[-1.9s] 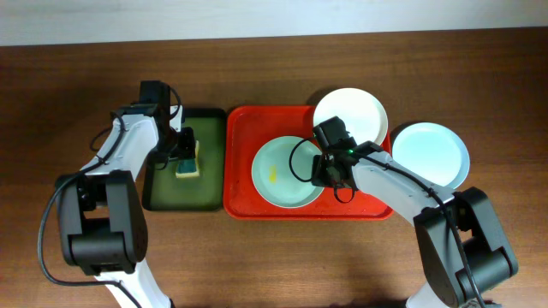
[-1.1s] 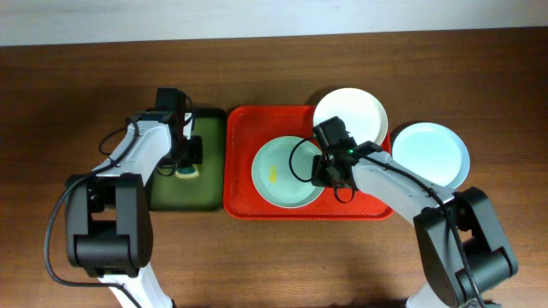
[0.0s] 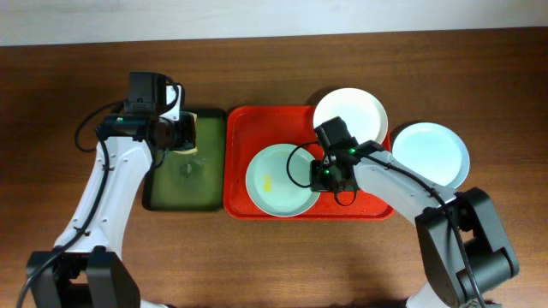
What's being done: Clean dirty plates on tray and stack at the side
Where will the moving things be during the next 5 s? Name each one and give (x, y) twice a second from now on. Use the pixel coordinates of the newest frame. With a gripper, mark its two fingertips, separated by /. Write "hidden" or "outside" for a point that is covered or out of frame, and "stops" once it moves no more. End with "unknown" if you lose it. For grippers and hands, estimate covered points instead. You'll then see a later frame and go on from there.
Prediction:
green and yellow sponge: (184, 133) (190, 126) (234, 137) (247, 147) (253, 158) (258, 150) (263, 156) (272, 173) (204, 150) (185, 153) (185, 156)
pale green plate: (283, 181) (277, 171) (276, 170) (275, 169) (275, 168) (275, 168) (275, 171) (275, 170) (270, 169) (269, 169) (272, 161)
robot's left gripper: (184, 133)/(184, 133) (190, 124)/(190, 124) (249, 138)/(249, 138) (249, 138)/(249, 138) (257, 155)/(257, 155) (263, 148)/(263, 148) (268, 157)/(268, 157) (276, 172)/(276, 172) (217, 141)/(217, 141) (173, 151)/(191, 150) (94, 128)/(130, 104)
robot's right gripper: (321, 184)/(321, 184) (315, 177)/(315, 177) (312, 173)/(318, 175) (313, 174)/(314, 174) (313, 174)/(313, 174) (313, 175)/(313, 175) (313, 176)/(313, 176) (312, 177)/(312, 177) (293, 174)/(319, 183) (297, 174)/(322, 181) (307, 179)/(307, 179)

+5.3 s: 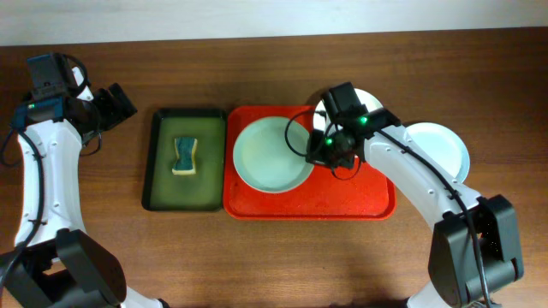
pale green plate: (274, 155) (211, 126) (180, 101) (188, 103) (242, 131) (337, 143) (432, 156) stops
white plate: (350, 122) (350, 122) (350, 122) (350, 122) (350, 122) (350, 122) (350, 122) (326, 143) (311, 155) (311, 155) (304, 162)
robot's right gripper: (313, 163)/(313, 163) (255, 140)/(255, 140) (221, 98)/(221, 98) (226, 97)/(226, 97) (322, 113)/(322, 113) (473, 177)/(474, 178) (325, 139)/(346, 131) (318, 149)/(325, 146) (271, 154)/(285, 155) (345, 150)/(356, 150) (322, 174)/(336, 179)

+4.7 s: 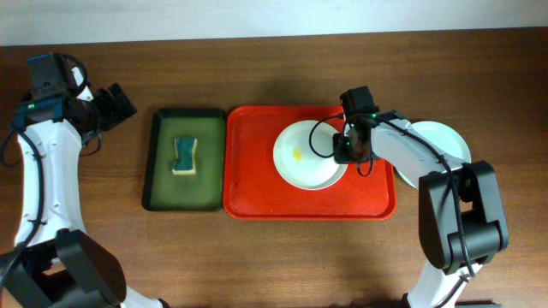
green and yellow sponge: (185, 156) (185, 156) (185, 156) (185, 156) (185, 156) (185, 156) (185, 154) (183, 143) (186, 136) (190, 136) (190, 140)
white plate: (310, 155) (301, 166) (301, 163) (301, 162) (301, 162) (301, 162) (301, 162) (302, 163) (301, 165) (296, 167) (293, 165)
robot's left gripper: (94, 129)/(130, 104) (94, 129)/(130, 104) (94, 129)/(130, 104) (94, 129)/(130, 104) (94, 128)/(130, 104) (182, 145)/(202, 142) (171, 153)/(184, 151) (186, 155)/(186, 155) (191, 133)/(191, 133) (191, 131)/(191, 131) (191, 138)/(191, 138)
robot's right gripper: (346, 156)/(348, 156) (335, 160)/(343, 161) (331, 165)/(339, 166) (338, 161)/(339, 161) (338, 162)/(339, 163) (339, 163)/(339, 163) (339, 163)/(340, 163) (339, 163)/(340, 163) (339, 169)/(339, 169) (327, 173)/(338, 176) (331, 170)/(331, 170)

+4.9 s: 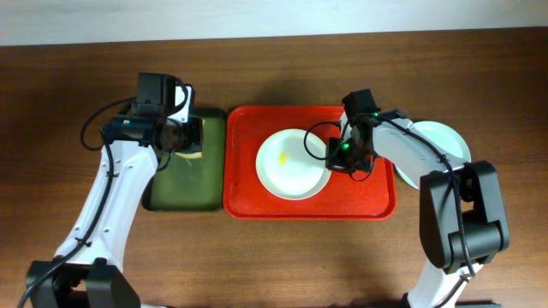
green and yellow sponge: (190, 138) (190, 147) (204, 149) (221, 148) (239, 147) (250, 152) (255, 164) (262, 166) (249, 169) (231, 140) (201, 160)
white plate: (294, 164) (291, 169) (281, 173) (278, 172) (275, 172) stops
robot's left gripper: (191, 133)/(191, 133) (191, 144)/(191, 144) (204, 145)/(204, 145) (265, 155)/(265, 155) (289, 164)/(289, 164) (255, 151)/(255, 151) (255, 160)/(255, 160) (278, 165)/(278, 165) (257, 170)/(257, 170) (234, 137)/(234, 137) (188, 160)/(188, 160)
robot's right gripper: (330, 169)/(330, 169) (328, 178)/(328, 178) (319, 181)/(319, 181) (317, 178)/(317, 178) (317, 177)/(317, 177) (313, 176)/(319, 178) (309, 178)/(310, 178) (310, 179)/(310, 179) (310, 178)/(310, 179) (305, 172)/(324, 178) (304, 172)/(324, 178)

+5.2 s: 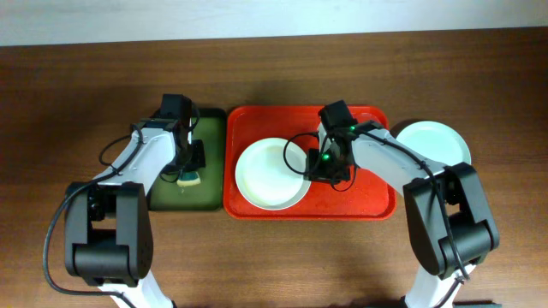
white plate: (273, 174) (283, 177) (213, 127) (198, 99) (211, 78) (307, 99) (402, 119) (413, 132) (424, 146) (430, 154) (430, 154)
robot's left gripper: (187, 165)/(190, 165) (103, 127)/(147, 105) stops
robot's right gripper: (305, 178)/(316, 180) (320, 181)/(320, 181) (256, 123)/(256, 123) (240, 89)/(240, 89) (216, 62)/(217, 62) (246, 99)/(246, 99) (442, 134)/(442, 135) (468, 171)/(476, 178) (363, 157)/(402, 157) (349, 159)/(389, 156) (444, 201)/(512, 193)

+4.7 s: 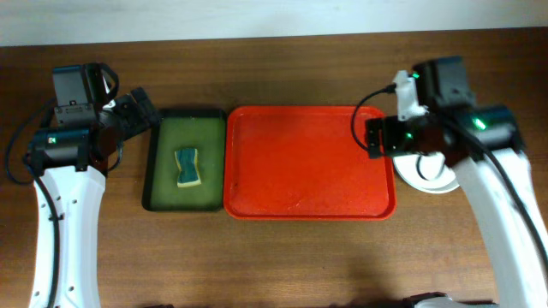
robot's left gripper: (103, 127)/(147, 105) (103, 127)/(147, 105) (103, 127)/(147, 105) (103, 127)/(147, 105) (103, 127)/(147, 105) (103, 127)/(147, 105) (103, 127)/(147, 105) (101, 128)/(146, 105) (71, 202)/(129, 184) (114, 184)/(162, 186) (134, 198)/(179, 190)
robot's right gripper: (367, 140)/(414, 136) (454, 265)/(520, 255) (414, 178)/(470, 169) (369, 191)/(411, 183) stops

